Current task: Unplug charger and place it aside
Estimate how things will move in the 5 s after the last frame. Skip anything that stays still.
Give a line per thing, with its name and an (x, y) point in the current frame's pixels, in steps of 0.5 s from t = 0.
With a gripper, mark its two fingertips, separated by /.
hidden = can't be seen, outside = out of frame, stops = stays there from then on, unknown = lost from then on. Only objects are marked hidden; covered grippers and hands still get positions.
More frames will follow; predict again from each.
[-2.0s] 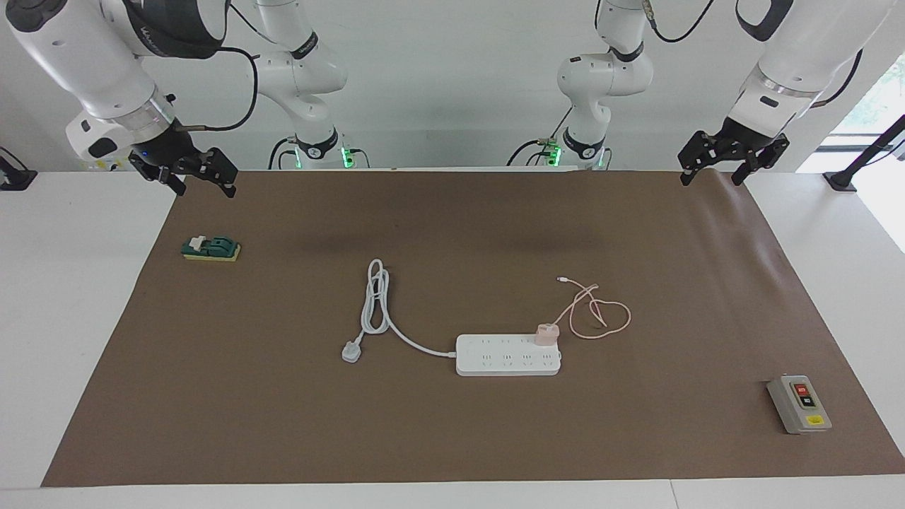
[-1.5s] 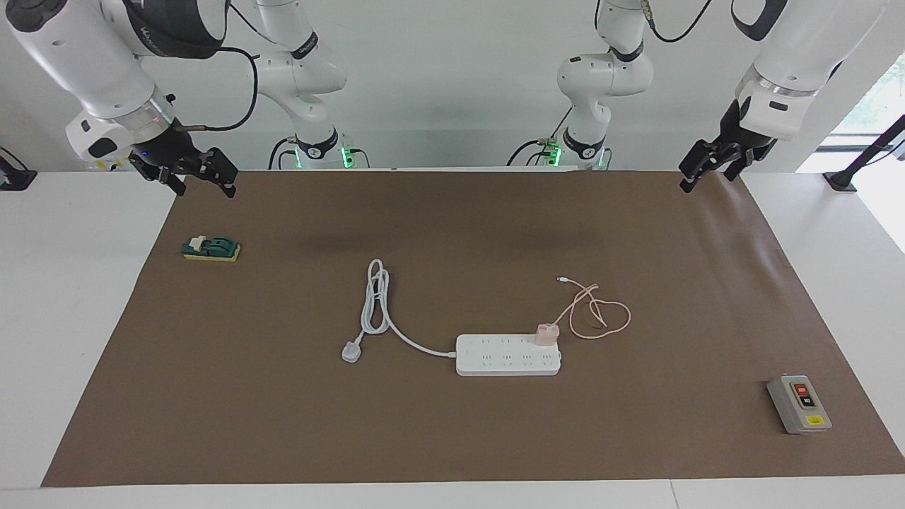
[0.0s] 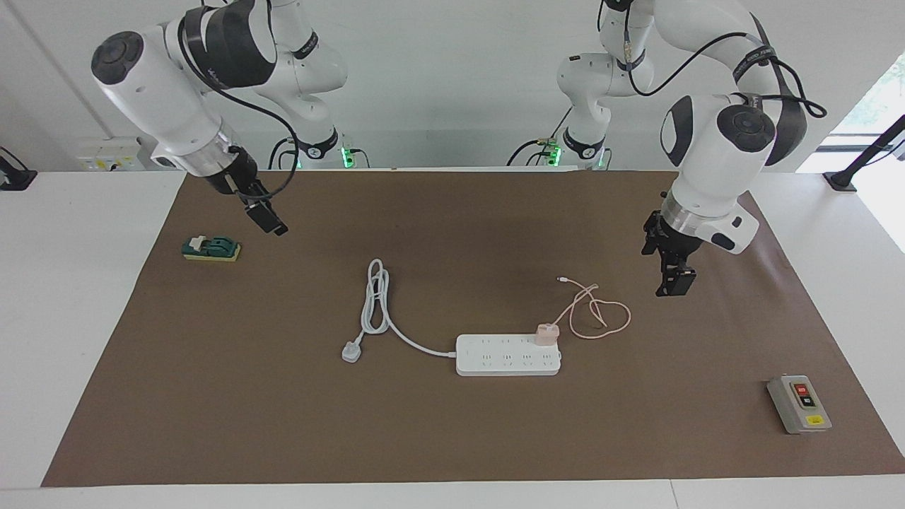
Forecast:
robot's left gripper: (664, 292)/(650, 255) (637, 309)/(622, 270) (610, 313)/(598, 273) (613, 318)/(599, 278) (572, 340)/(561, 301) (561, 350)/(552, 311) (558, 356)/(550, 318) (558, 360)/(549, 322) (555, 357)/(547, 320) (553, 354)/(545, 321) (551, 344)/(549, 332)
robot's right gripper: (267, 200)/(282, 230) (350, 230)/(356, 266) (406, 249)/(412, 283) (441, 293)/(448, 327) (451, 313)/(456, 349) (458, 323)/(465, 358) (461, 332)/(468, 367) stops

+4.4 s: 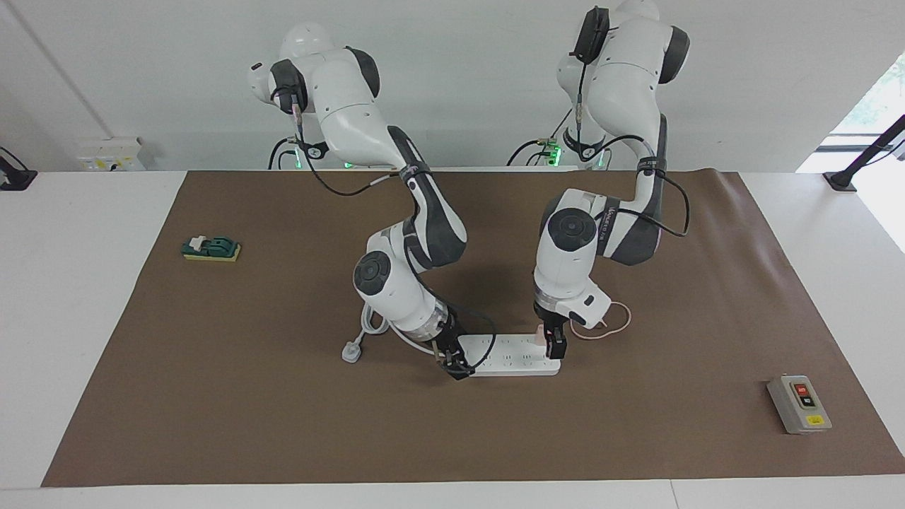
pink charger with cable: (547, 334) (547, 334) (548, 332) (557, 315) (572, 301) (611, 274) (654, 238) (676, 263) (677, 282) stops
robot's left gripper: (553, 354)/(545, 319) (551, 344)/(549, 332) (551, 344)/(549, 331) (566, 320)/(564, 306) (569, 313)/(576, 302) (603, 277)/(615, 270) (647, 240)/(660, 236) (671, 264)/(683, 260) (688, 253)/(724, 243) (735, 210)/(775, 197) (724, 175)/(759, 159)
robot's right gripper: (463, 338)/(470, 372) (463, 338)/(470, 372) (463, 338)/(469, 372) (463, 338)/(469, 372) (461, 337)/(468, 373) (443, 329)/(449, 366) (378, 290)/(399, 323) (293, 250)/(330, 270) (246, 226)/(291, 234) (211, 209)/(261, 210) (211, 196)/(260, 195)

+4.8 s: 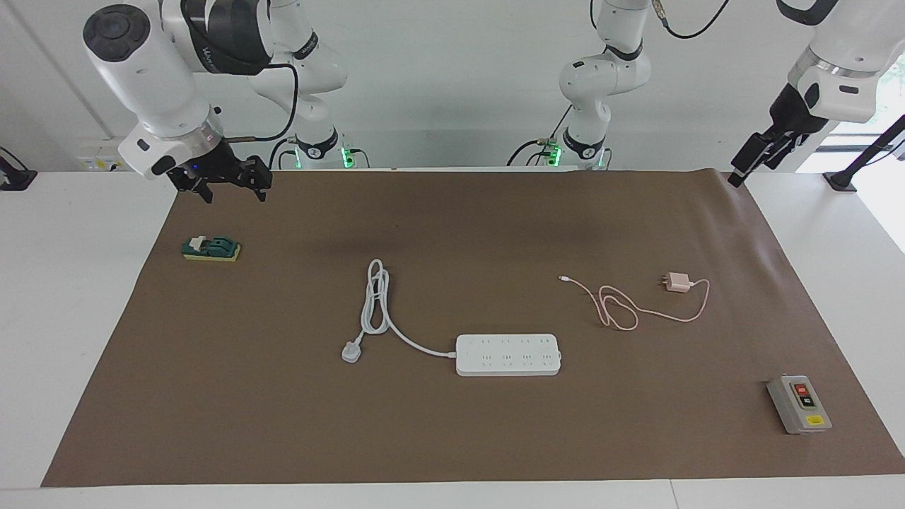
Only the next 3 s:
robot's left gripper: (737, 182)/(770, 165) (712, 177)/(755, 169) (701, 179)/(746, 175) (688, 177)/(735, 176) stops
robot's right gripper: (212, 198)/(261, 197) (198, 198)/(246, 198) (187, 203)/(236, 203) (187, 202)/(236, 204) stops

